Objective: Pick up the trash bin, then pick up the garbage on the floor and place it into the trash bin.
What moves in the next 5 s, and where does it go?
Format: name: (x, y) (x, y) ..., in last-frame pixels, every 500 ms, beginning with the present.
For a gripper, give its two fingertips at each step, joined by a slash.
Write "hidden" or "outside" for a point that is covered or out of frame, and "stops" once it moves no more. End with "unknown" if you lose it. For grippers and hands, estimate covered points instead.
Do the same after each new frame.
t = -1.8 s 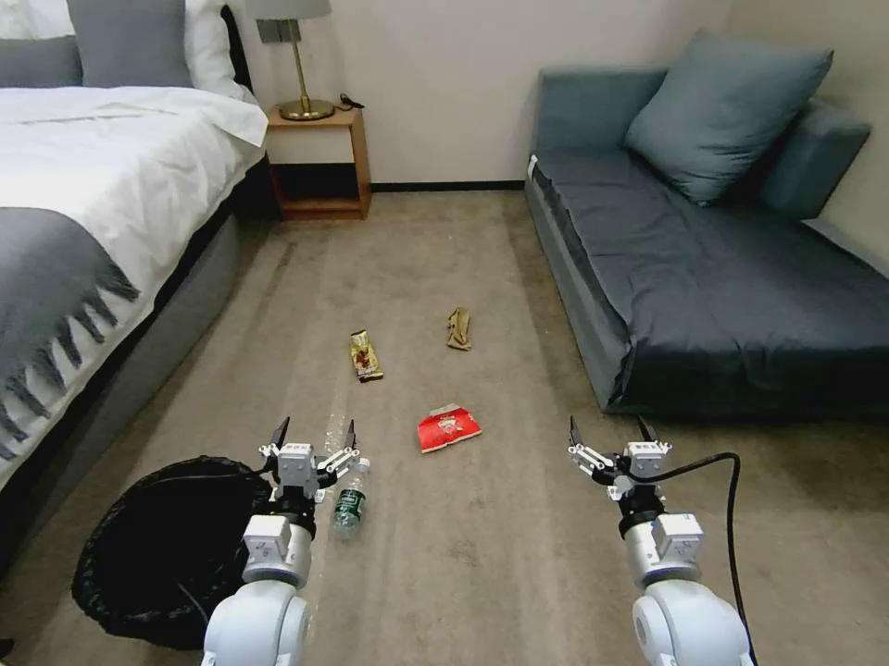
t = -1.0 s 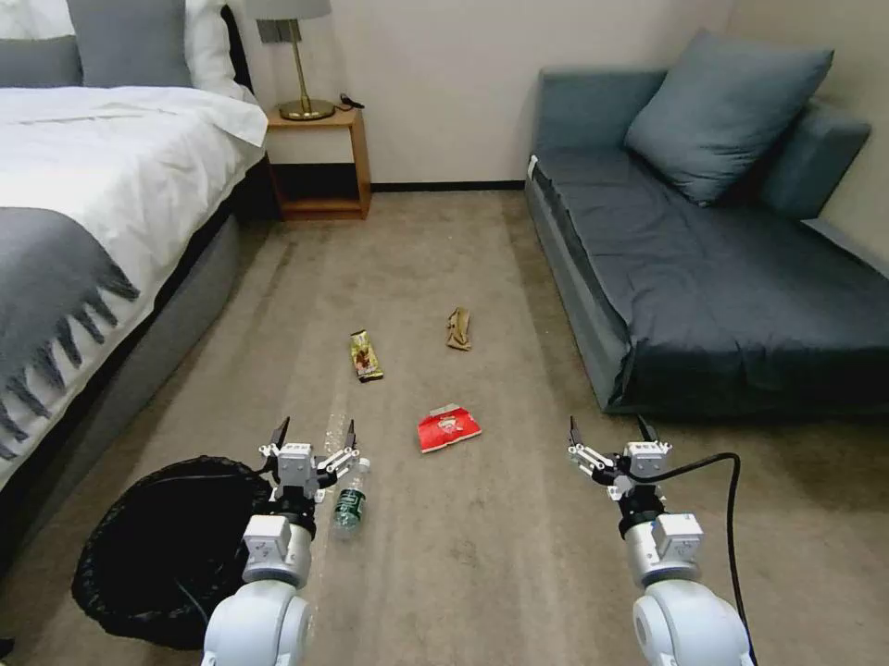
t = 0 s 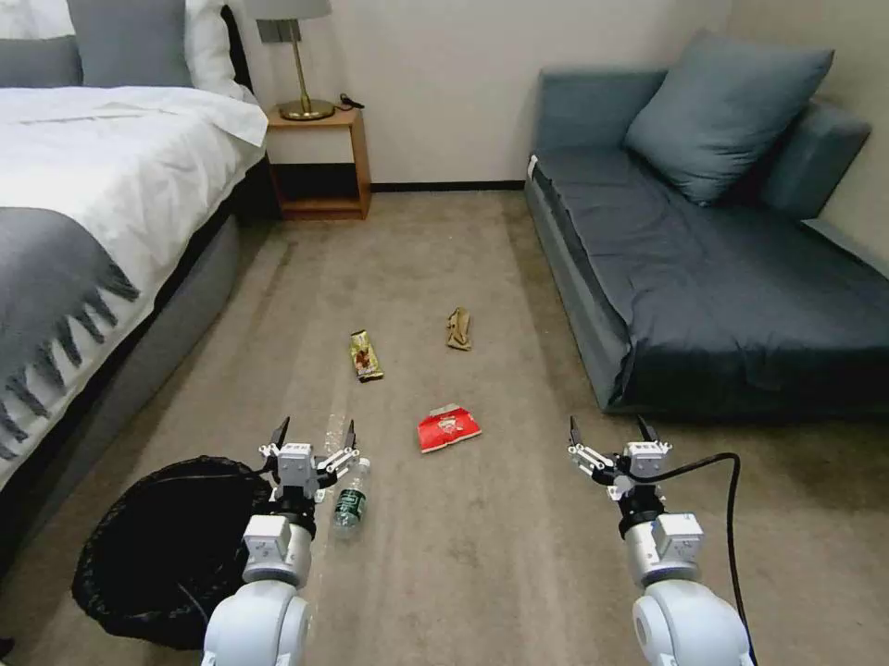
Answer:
trash bin with black liner: (181, 552) (181, 552) (181, 552) (181, 552) (181, 552) (181, 553) (186, 555) (192, 556) (173, 535) (140, 521) (115, 526)
robot's left gripper: (290, 421)/(353, 423) (257, 399)/(331, 401) (289, 432)/(358, 442) (168, 440)/(241, 435) (42, 477)/(124, 470) (85, 521)/(154, 514) (115, 530)/(158, 526) (134, 526)/(144, 525) (116, 510)/(118, 510) (55, 494)/(58, 493) (28, 508)/(31, 508)
robot's right gripper: (638, 417)/(573, 420) (631, 421)/(553, 423) (637, 429)/(561, 425) (628, 446)/(557, 441) (626, 443)/(557, 437) (634, 447)/(565, 439) (634, 454)/(565, 446) (631, 454)/(563, 446) (631, 457)/(563, 449) (573, 465)/(507, 476) (544, 478)/(483, 497)

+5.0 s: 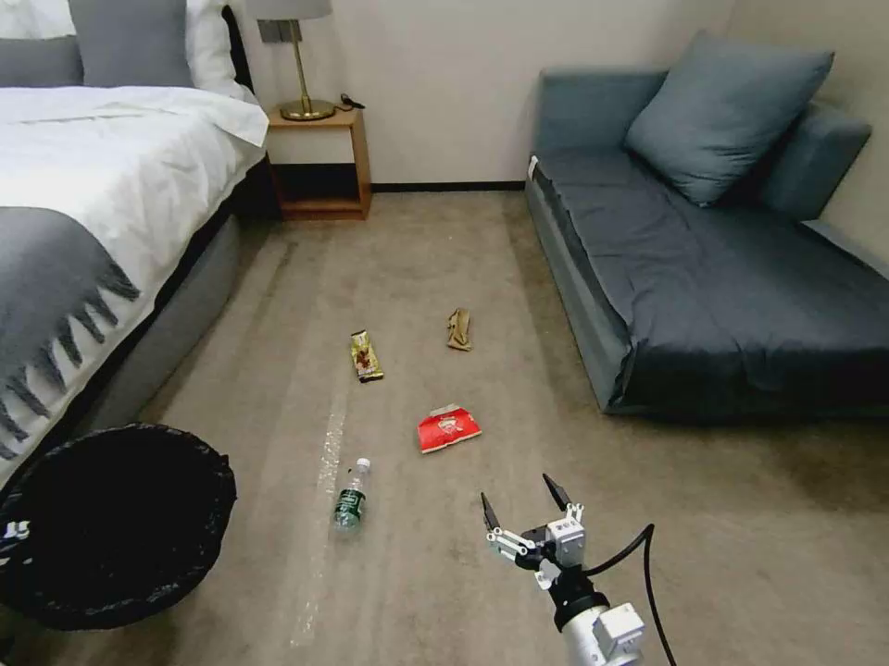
trash bin with black liner: (115, 526) (118, 522) (124, 518) (125, 509) (127, 500) (121, 499) (97, 494) (94, 497) (87, 493) (80, 489) (78, 486)
plastic bottle with green label: (351, 501) (349, 513) (343, 548) (340, 564) (336, 580) (335, 587) (335, 587) (335, 587) (335, 587) (337, 587) (346, 586)
red paper package: (449, 429) (447, 438) (449, 465) (448, 477) (447, 489) stops
crumpled brown paper: (458, 329) (458, 334) (460, 351) (459, 358) (459, 365) stops
gold snack wrapper: (365, 357) (364, 364) (361, 380) (359, 388) (357, 396) stops
robot's left gripper: (28, 508)/(31, 508) (34, 506)/(37, 505) (41, 502)/(44, 501) (48, 498)/(50, 498) (47, 488)/(50, 487) (36, 486)/(39, 485) (1, 482)/(4, 482) outside/(0, 484) outside outside outside
robot's right gripper: (544, 478)/(483, 497) (548, 482)/(486, 500) (546, 485)/(485, 504) (543, 488)/(483, 507) (516, 482)/(463, 514) (442, 485)/(403, 530) (395, 506)/(354, 546) (373, 523)/(323, 547) (413, 544)/(366, 564) (351, 560)/(296, 581) (382, 574)/(331, 593)

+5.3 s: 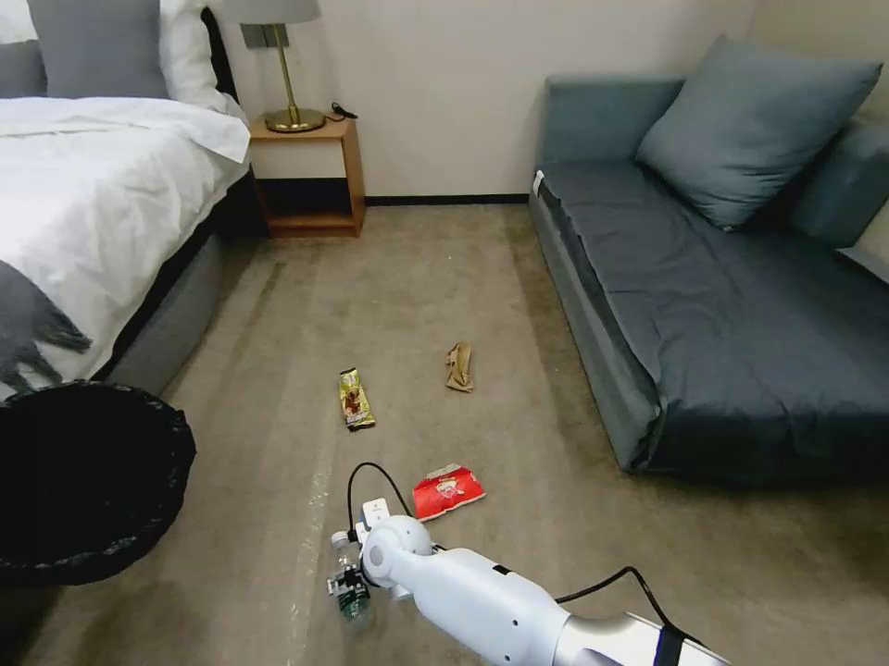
trash bin with black liner: (76, 484) (79, 480) (81, 486) (90, 486) (115, 491) (162, 499) (190, 504) (195, 501) (192, 501) (181, 503) (172, 508)
plastic bottle with green label: (351, 586) (358, 577) (338, 576) (310, 536) (333, 487) (348, 440) (226, 451) (167, 470) (189, 511) (204, 532) (200, 536)
robot's left gripper: outside outside outside outside (32, 482)/(34, 482) (86, 490)/(88, 489) (110, 493)/(113, 492) (113, 488)/(115, 487) (110, 490)/(113, 489) (102, 501)/(105, 500) (88, 506)/(90, 505)
robot's right gripper: (385, 568)/(335, 585) (386, 575)/(346, 593) (354, 587)/(335, 596) (322, 564)/(308, 570) (352, 497)/(338, 501) (374, 439)/(360, 442) (234, 472)/(215, 486) (185, 475)/(142, 506) (231, 455)/(156, 509) (379, 404)/(320, 443) (466, 455)/(411, 491)

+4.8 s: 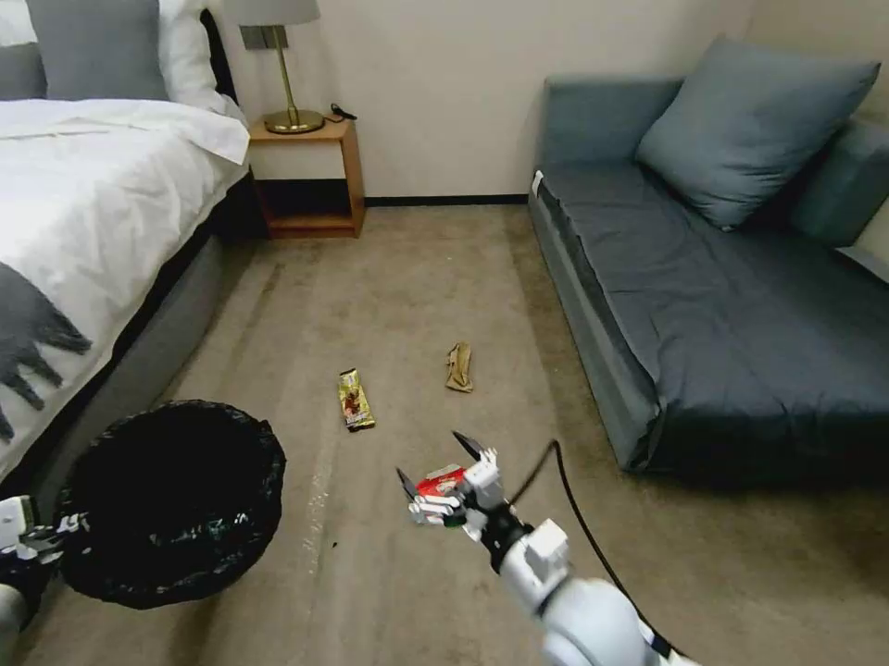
trash bin with black liner: (172, 504) (172, 515) (175, 512) (169, 514) (163, 520) (158, 527) (154, 530) (158, 529) (160, 529) (168, 529) (173, 529)
plastic bottle with green label: (201, 533) (199, 541) (201, 538) (197, 541) (192, 547) (188, 554) (186, 558) (190, 556) (192, 555) (198, 556) (202, 556)
red paper package: (447, 494) (447, 499) (444, 547) (444, 595) (444, 605) (444, 605) (444, 601) (439, 591) (421, 502) (272, 475) (192, 478)
crumpled brown paper: (458, 368) (460, 372) (460, 397) (460, 422) stops
gold snack wrapper: (356, 400) (354, 405) (347, 434) (340, 464) stops
robot's left gripper: (87, 502)/(90, 501) (89, 512)/(91, 511) (92, 509)/(94, 508) (88, 514)/(91, 513) (87, 520)/(90, 519) (70, 531)/(73, 530) (68, 529)/(71, 528) (73, 528)/(75, 527) (76, 527)/(79, 526) (84, 527)/(86, 526) (91, 525)/(93, 524)
robot's right gripper: (456, 436)/(400, 471) (465, 461)/(411, 496) (461, 477)/(409, 515) (456, 502)/(410, 546) (477, 518)/(459, 576) (453, 544)/(444, 598) (450, 561)/(447, 583) (450, 575)/(450, 575) (438, 487)/(438, 487) (304, 434)/(304, 434) (189, 450)/(188, 450)

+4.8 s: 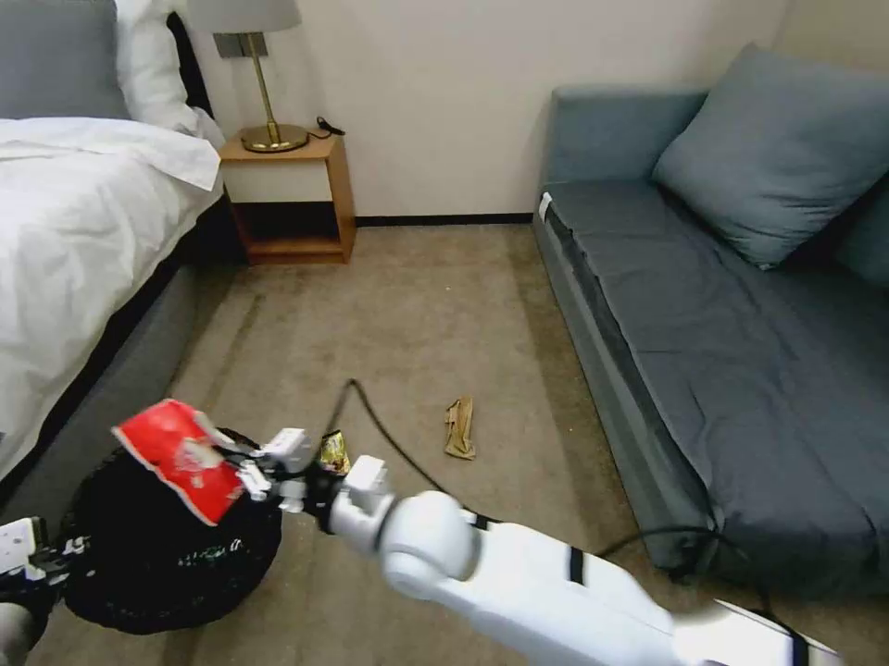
trash bin with black liner: (172, 530) (175, 528) (175, 525) (173, 525) (168, 526) (163, 523) (162, 518) (156, 519) (151, 520) (147, 523) (143, 527)
plastic bottle with green label: (201, 556) (202, 555) (202, 553) (199, 553) (195, 554) (191, 551) (189, 547) (184, 548) (180, 549) hidden hidden
red paper package: (182, 459) (208, 507) (223, 536) (220, 535) (217, 534) (214, 531) (212, 526) (207, 526) (202, 527) (198, 529) (195, 531)
crumpled brown paper: (460, 427) (460, 427) (460, 427) (460, 427) (460, 427) (460, 438) (459, 465) (461, 498) (463, 527) stops
gold snack wrapper: (339, 470) (339, 470) (339, 470) (339, 470) (339, 470) (336, 484) (328, 517) (321, 556) (315, 591) stops
robot's left gripper: (88, 526)/(90, 525) (95, 521)/(97, 521) (92, 521)/(95, 520) (97, 516)/(100, 515) (81, 528)/(83, 526) (81, 521)/(83, 520) (80, 517)/(82, 516) (73, 518)/(76, 517) (67, 522)/(70, 521) (60, 527)/(63, 526) (57, 529)/(60, 528)
robot's right gripper: (231, 449)/(231, 449) (193, 451)/(185, 459) (246, 432)/(205, 470) (410, 401)/(359, 442) (507, 451)/(455, 482) (496, 459)/(444, 490) (490, 468)/(439, 501) (483, 478)/(434, 509) (479, 492)/(433, 520) (480, 500)/(437, 521) (474, 517)/(443, 532)

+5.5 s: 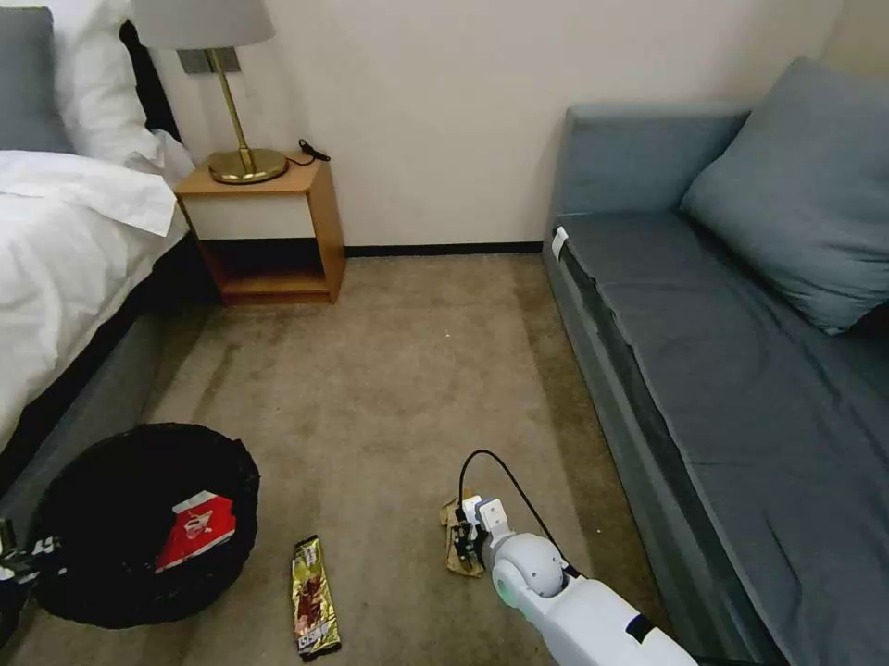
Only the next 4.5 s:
trash bin with black liner: (144, 524) (149, 525) (153, 527) (156, 528) (154, 521) (147, 520) (131, 516) stops
red paper package: (196, 530) (200, 528) (202, 529) (202, 531) (198, 525) (199, 517) (186, 513) stops
crumpled brown paper: (463, 533) (417, 468) (315, 432) (179, 441) (171, 490) (154, 542) (140, 538) stops
robot's left gripper: (59, 527)/(62, 526) (65, 527)/(68, 525) (72, 529)/(74, 528) (73, 526)/(76, 525) (72, 523)/(74, 522) (63, 520)/(66, 519) (43, 519)/(45, 518) (33, 524)/(35, 522) (39, 521)/(42, 519) (41, 522)/(43, 521)
robot's right gripper: (462, 524)/(455, 528) (456, 489)/(455, 489) (333, 415)/(333, 416) (191, 447)/(190, 447) (194, 464)/(177, 478) (296, 420)/(247, 455) (407, 469)/(365, 507) (370, 535)/(332, 580) (335, 559)/(293, 605) (340, 571)/(300, 617)

